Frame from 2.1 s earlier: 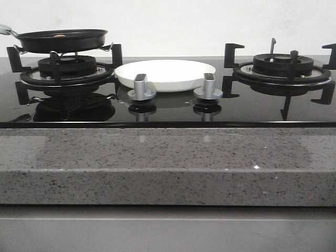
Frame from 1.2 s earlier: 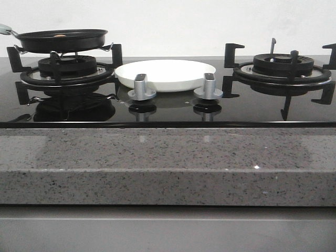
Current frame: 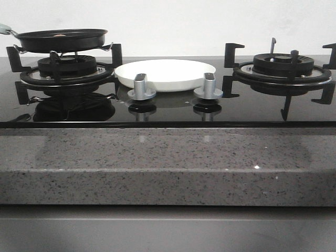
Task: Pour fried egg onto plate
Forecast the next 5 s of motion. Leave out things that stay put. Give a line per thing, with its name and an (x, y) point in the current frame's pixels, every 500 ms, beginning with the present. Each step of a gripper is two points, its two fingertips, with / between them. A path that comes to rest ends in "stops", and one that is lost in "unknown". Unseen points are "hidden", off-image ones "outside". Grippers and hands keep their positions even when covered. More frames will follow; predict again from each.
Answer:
white plate: (165, 75) (165, 75) (165, 75) (165, 75) (165, 75) (167, 76) (169, 71) (170, 62) hidden hidden (186, 77)
right gripper: outside outside outside outside (211, 57)/(229, 57) (209, 66)/(219, 67) (208, 65)/(214, 66) (208, 54)/(213, 55) outside outside (245, 76)/(253, 79)

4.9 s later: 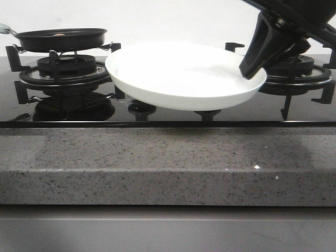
black frying pan: (59, 40) (59, 40) (59, 40) (59, 40) (59, 40) (59, 40) (59, 39) (59, 38) (59, 36) hidden (143, 0)
fried egg: (61, 38) (61, 38) (61, 38) (61, 38) (61, 38) (61, 38) (62, 37) (62, 37) (63, 35) hidden (144, 2)
left gripper: outside outside outside outside (8, 13)/(0, 42) (9, 14)/(1, 38) (10, 16)/(3, 34) (12, 17)/(5, 29) (12, 12)/(5, 24) outside outside

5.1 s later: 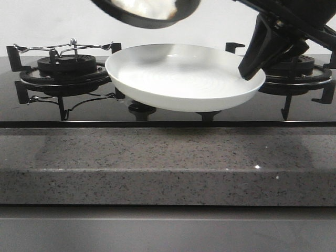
black frying pan: (143, 0) (174, 0) (168, 0) (161, 0) (103, 0) (60, 9) (62, 33) (64, 39) stops
fried egg: (144, 2) (178, 6) (178, 36) (178, 66) stops
left gripper: outside outside outside outside outside outside (10, 12)/(3, 25) (16, 12)/(6, 43) outside outside outside

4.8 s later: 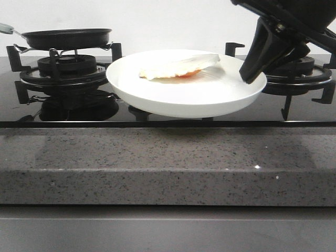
white plate: (186, 83) (186, 83) (186, 83) (174, 37) (169, 36) (173, 63) (177, 75) stops
fried egg: (178, 67) (178, 67) (178, 67) (168, 25) (164, 27) (171, 56) (177, 68) stops
right gripper: (245, 81)/(253, 83) (245, 81)/(253, 83) (245, 81)/(253, 83) (234, 38)/(241, 40) (216, 32)/(223, 33) (216, 59)/(222, 60) (219, 73)/(227, 75) (219, 43)/(240, 49) outside outside outside

